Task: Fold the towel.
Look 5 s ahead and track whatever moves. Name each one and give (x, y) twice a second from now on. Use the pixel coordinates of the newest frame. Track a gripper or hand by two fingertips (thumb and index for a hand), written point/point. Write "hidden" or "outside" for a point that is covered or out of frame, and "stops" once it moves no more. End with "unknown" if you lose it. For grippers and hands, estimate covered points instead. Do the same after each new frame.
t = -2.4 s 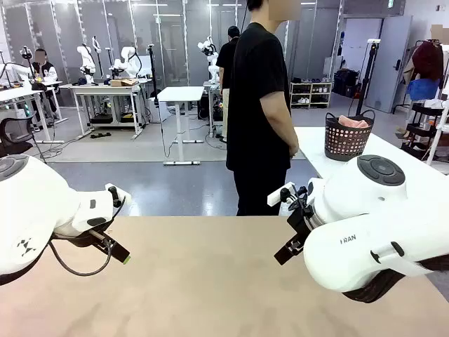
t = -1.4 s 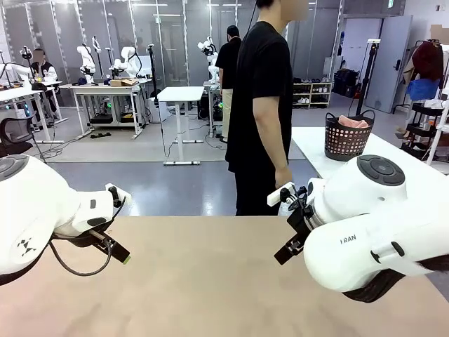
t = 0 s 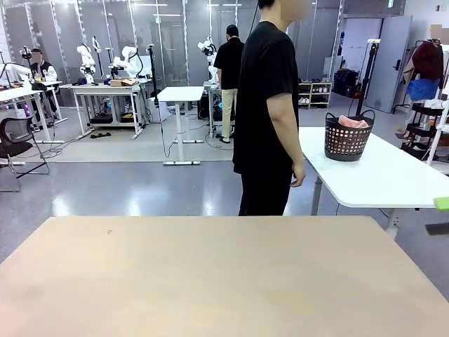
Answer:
black perforated basket: (347, 138) (347, 138) (347, 138) (347, 138) (347, 138) (342, 138) (334, 138) (303, 161) (314, 185) (336, 209) (341, 214)
pink towel: (349, 134) (349, 134) (349, 134) (349, 134) (349, 134) (344, 134) (335, 135) (305, 157) (315, 182) (337, 205) (341, 212)
hand on the left: (296, 179)/(292, 186) (294, 182)/(288, 189) (293, 181)/(286, 188) (314, 156)/(307, 163) (330, 127)/(335, 142) (325, 116)/(336, 134) (305, 118)/(317, 135) (270, 131)/(278, 152) (288, 138)/(289, 158) (320, 142)/(315, 160) (343, 186)/(337, 200)
hand on the right: outside outside outside outside (328, 113)/(335, 114) (327, 112)/(332, 114) (324, 110)/(327, 114) (298, 136)/(306, 134) (312, 157)/(323, 155) (338, 174)/(350, 174) (345, 177)/(356, 179)
robot's right gripper: (419, 229)/(427, 204) outside stops

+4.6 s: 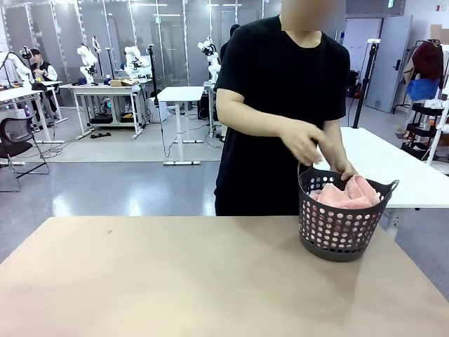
pink towel: (342, 210) (341, 213) (343, 198) (272, 168) (238, 230) (231, 243) (220, 222) (218, 228) (212, 220) (206, 211) (201, 202)
hand on the left: (327, 143)/(320, 161) (347, 197)/(341, 209) (352, 185)/(349, 196) (252, 128)/(242, 140) (216, 192)/(208, 203) (204, 194)/(201, 204) (203, 140)/(204, 145) (141, 192)/(145, 201) (128, 174)/(131, 183) (115, 157)/(117, 165) (102, 140)/(103, 147)
hand on the right: (343, 178)/(356, 178) (345, 177)/(356, 180) (344, 176)/(355, 173) (344, 174)/(356, 174) (344, 170)/(361, 175) (337, 107)/(349, 103) (231, 184)/(231, 199) (268, 173)/(264, 180) (272, 162)/(267, 171) (276, 152)/(270, 161) (280, 141)/(274, 152)

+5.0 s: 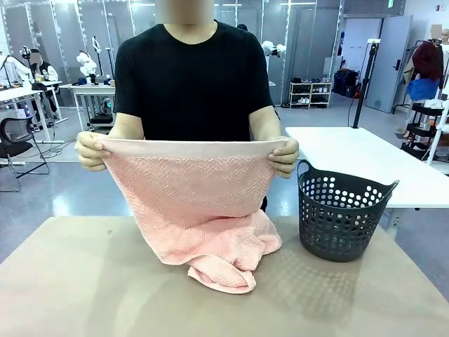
pink towel: (201, 202) (206, 203) (208, 201) (210, 201) (211, 200) (211, 199) stops
hand on the left: (102, 140)/(103, 147) (112, 137)/(110, 145) (120, 133)/(114, 143) (123, 136)/(118, 144) (124, 135)/(120, 144) (123, 133)/(118, 142) (123, 131)/(118, 139) (123, 128)/(118, 136) (122, 127)/(118, 138) stops
hand on the right: (280, 141)/(274, 152) (287, 146)/(279, 159) (290, 145)/(283, 157) (297, 143)/(291, 154) (301, 142)/(295, 153) (301, 139)/(296, 150) (302, 137)/(296, 148) (303, 135)/(297, 146) (303, 133)/(296, 144) (303, 131)/(297, 142) (303, 130)/(298, 140)
robot's left gripper: outside outside outside outside/(3, 150) outside/(8, 151) (10, 162)/(21, 137) (73, 124)/(84, 91) (107, 130)/(119, 101) (119, 137)/(131, 111) (133, 151)/(143, 128) (138, 155)/(142, 147)
robot's right gripper: outside outside outside (408, 119)/(418, 147) (400, 119)/(413, 148) (379, 111)/(392, 140) (332, 85)/(344, 115) (304, 82)/(313, 111) (288, 102)/(296, 128) (277, 128)/(284, 151) (272, 153)/(274, 164)

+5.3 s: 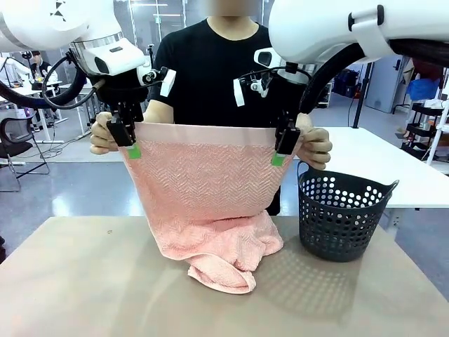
pink towel: (211, 195) (210, 195) (210, 195) (210, 196) (210, 197) (208, 199) (214, 183) (207, 197) (215, 191) (216, 190) (210, 191)
hand on the left: (120, 124)/(116, 135) (120, 124)/(116, 134) (119, 136)/(115, 149) (131, 167)/(126, 185) (192, 199)/(194, 215) (217, 200)/(222, 218) (198, 183)/(198, 199) (223, 149)/(231, 154) (205, 161)/(207, 172) (171, 155)/(167, 167) (140, 131)/(136, 142)
hand on the right: (303, 129)/(298, 139) (302, 128)/(297, 138) (298, 138)/(293, 149) (286, 168)/(282, 181) (261, 200)/(258, 214) (250, 194)/(246, 211) (276, 159)/(266, 168) (269, 119)/(260, 126) (268, 121)/(255, 127) (271, 114)/(260, 124) (285, 114)/(278, 124)
robot's left gripper: (137, 158)/(143, 145) (140, 154)/(141, 152) stops

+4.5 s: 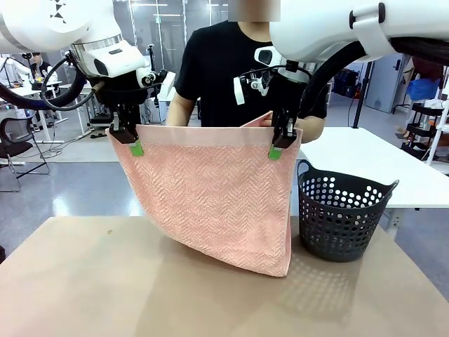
pink towel: (216, 190) (210, 191) (205, 192) (205, 194) (205, 194) (206, 194) (208, 192) (209, 188) stops
hand on the left: (171, 155)/(167, 167) (140, 131)/(136, 142) (114, 115)/(111, 125) (113, 126)/(108, 139) (116, 125)/(113, 137) (120, 125)/(117, 135) (125, 120)/(123, 130) (125, 114)/(126, 124) (123, 112)/(125, 120) (120, 111)/(122, 120) (117, 111)/(118, 121)
hand on the right: (271, 114)/(260, 124) (285, 114)/(278, 124) (296, 116)/(293, 128) (295, 127)/(296, 142) (294, 127)/(293, 140) (292, 127)/(291, 138) (293, 121)/(290, 131) (295, 114)/(291, 123) (297, 112)/(292, 121) (300, 111)/(294, 120) (302, 110)/(297, 119)
robot's left gripper: (140, 155)/(140, 154) (140, 155)/(140, 154) (140, 155)/(140, 154) (140, 155)/(140, 154) (140, 154)/(140, 154) (138, 158)/(142, 149) (138, 153)/(144, 139) (133, 114)/(141, 86) (131, 117)/(139, 87) (138, 121)/(146, 94) (146, 136)/(154, 117)
robot's right gripper: (273, 158)/(273, 159) (273, 158)/(273, 159) (273, 158)/(273, 159) (272, 158)/(273, 159) (272, 158)/(272, 159) (272, 155)/(273, 161) (272, 141)/(275, 157) (283, 88)/(285, 113) (282, 89)/(284, 118) (276, 99)/(280, 125) (271, 119)/(276, 140)

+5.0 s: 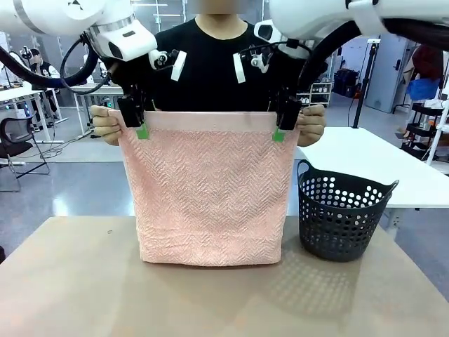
pink towel: (208, 186) (208, 186) (208, 185) (207, 186) (207, 185) (207, 179) (206, 174) (206, 168) (206, 161) (205, 154) (205, 150)
hand on the left: (117, 111)/(118, 121) (116, 111)/(116, 121) (118, 110)/(119, 121) (121, 135)/(124, 150) (126, 158)/(130, 176) (135, 175)/(138, 192) (144, 191)/(147, 207) (146, 189)/(148, 204) (138, 156)/(138, 172) (129, 124)/(129, 140) (124, 105)/(123, 121)
hand on the right: (302, 110)/(297, 119) (302, 110)/(297, 119) (301, 106)/(295, 115) (297, 129)/(292, 144) (293, 152)/(289, 170) (287, 170)/(283, 186) (282, 188)/(278, 203) (280, 187)/(277, 201) (284, 157)/(281, 170) (289, 128)/(285, 140) (291, 110)/(288, 121)
robot's left gripper: (146, 136)/(154, 117) (148, 140)/(153, 128) (150, 138)/(151, 136) stops
robot's right gripper: (271, 119)/(276, 140) (269, 131)/(273, 145) (271, 138)/(271, 140) stops

